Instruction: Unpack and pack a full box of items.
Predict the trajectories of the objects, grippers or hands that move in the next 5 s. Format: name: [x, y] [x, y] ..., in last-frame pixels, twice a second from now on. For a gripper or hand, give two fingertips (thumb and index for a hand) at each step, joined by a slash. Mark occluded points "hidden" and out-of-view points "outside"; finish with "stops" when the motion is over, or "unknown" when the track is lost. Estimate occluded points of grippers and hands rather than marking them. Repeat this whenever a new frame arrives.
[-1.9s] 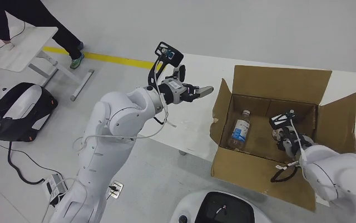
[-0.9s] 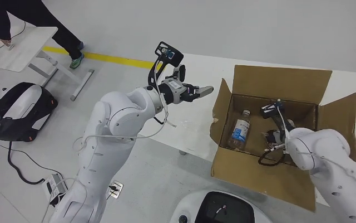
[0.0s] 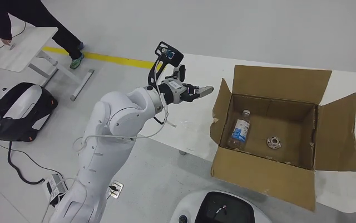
cardboard box: [271, 133] [271, 133] [271, 133] [271, 133] [266, 129] [261, 127] stops
round metal flange: [274, 143] [274, 143] [274, 143] [274, 143] [269, 140] [265, 138] stops
small spray bottle: [320, 178] [320, 178] [320, 178] [319, 178] [314, 177] [309, 177] [310, 180] [310, 180] [309, 180] [305, 178] [304, 176]
clear bottle with blue label: [240, 130] [240, 130] [240, 130] [240, 130] [236, 126] [232, 123] stops
person's hand: [11, 42]/[9, 46] [12, 41]/[9, 44] [12, 40]/[10, 43] [12, 41]/[10, 43] [12, 36]/[9, 39] [11, 22]/[8, 25] [8, 11]/[6, 14] [4, 19]/[2, 22] outside outside outside
robot's right gripper: outside [343, 170]/[344, 170] [333, 170]/[333, 170] [316, 170]/[317, 170] [299, 164]/[300, 164] [309, 167]/[309, 167] [317, 173]/[317, 173] [312, 170]/[323, 175] [302, 169]/[327, 177] [297, 170]/[324, 178] [299, 172]/[320, 178]

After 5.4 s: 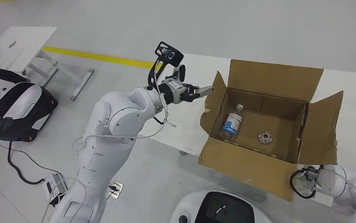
small spray bottle: [303, 175] [333, 171] [338, 162] [304, 143] [275, 127] [260, 125] [256, 128] [252, 128] stops
robot's right gripper: [304, 172]/[315, 175] [327, 162]/[338, 167] [344, 154]/[353, 156] [294, 135]/[303, 137] [259, 116]/[268, 119] [255, 120]/[264, 123] [246, 117]/[274, 124] [266, 107]/[267, 107] [304, 113]/[304, 113] [321, 101]/[321, 101] outside

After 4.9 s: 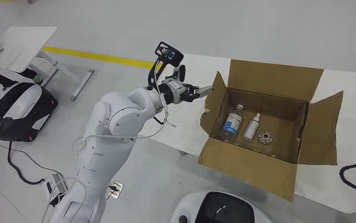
robot's left gripper: [183, 70]/[214, 91] [183, 70]/[214, 91] [183, 70]/[214, 91] [184, 71]/[215, 92] [194, 85]/[202, 91] [210, 100]/[210, 100] [229, 107]/[229, 107] [236, 117]/[236, 118] [231, 118]/[231, 118] [211, 103]/[229, 124] [199, 93]/[218, 126]
robot's right gripper: outside outside [287, 117]/[288, 117] [286, 117]/[286, 117] [290, 117]/[291, 117] [310, 116]/[310, 116] [333, 117]/[334, 117] [339, 117]/[340, 117] [305, 116]/[306, 116] [283, 121]/[284, 121] [305, 107]/[305, 107]

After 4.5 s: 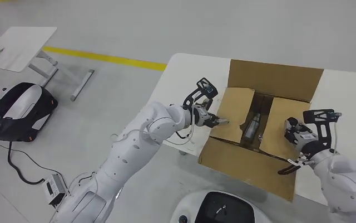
cardboard box: [261, 127] [261, 127] [261, 127] [261, 127] [261, 127] [261, 126] [261, 125] [261, 124] [261, 119] stops
robot's left gripper: [210, 103]/[229, 124] [199, 93]/[217, 127] [200, 95]/[218, 129] [194, 109]/[200, 149] [192, 111]/[198, 151] [190, 127]/[183, 161] [209, 137]/[199, 163] [215, 150]/[215, 150] [217, 127]/[215, 152] [215, 97]/[219, 133] [211, 96]/[216, 130]
robot's right gripper: [283, 121]/[284, 121] [308, 107]/[308, 107] [316, 112]/[316, 112] [313, 113]/[313, 113] [311, 113]/[312, 113] [312, 114]/[312, 114] [317, 113]/[317, 113] [335, 112]/[335, 112] [352, 113]/[352, 113] [352, 116]/[352, 116] [296, 123]/[296, 123]

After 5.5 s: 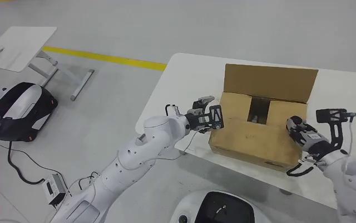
cardboard box: [261, 119] [261, 119] [261, 119] [259, 122] [258, 129] stops
robot's left gripper: [210, 94]/[216, 129] [202, 89]/[211, 126] [192, 88]/[204, 126] [194, 89]/[206, 127] [194, 89]/[206, 128] [189, 89]/[202, 128] [189, 91]/[202, 129] [188, 93]/[201, 128] [187, 92]/[200, 126] [187, 105]/[199, 136] [194, 110]/[203, 139]
robot's right gripper: [286, 119]/[286, 119] [342, 90]/[342, 90] [321, 74]/[321, 74] [307, 78]/[307, 78] [299, 101]/[299, 101] [294, 90]/[294, 90] [267, 108]/[267, 108] [265, 109]/[265, 109] [262, 112]/[263, 112] stops

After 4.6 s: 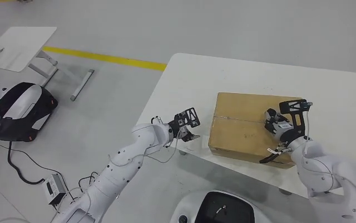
robot's left gripper: [188, 109]/[199, 139] [194, 109]/[204, 137] [204, 112]/[213, 134] [206, 114]/[206, 114] [198, 98]/[205, 110] [206, 86]/[216, 102] [220, 81]/[230, 102] [241, 86]/[249, 109] [266, 91]/[271, 125] [284, 88]/[288, 131] [250, 74]/[264, 115]
robot's right gripper: [263, 113]/[264, 113] [263, 114]/[263, 114] [263, 115]/[263, 115] [265, 115]/[265, 115] [264, 116]/[264, 116] [264, 115]/[264, 115] [272, 113]/[272, 113] [326, 112]/[326, 112] outside outside outside

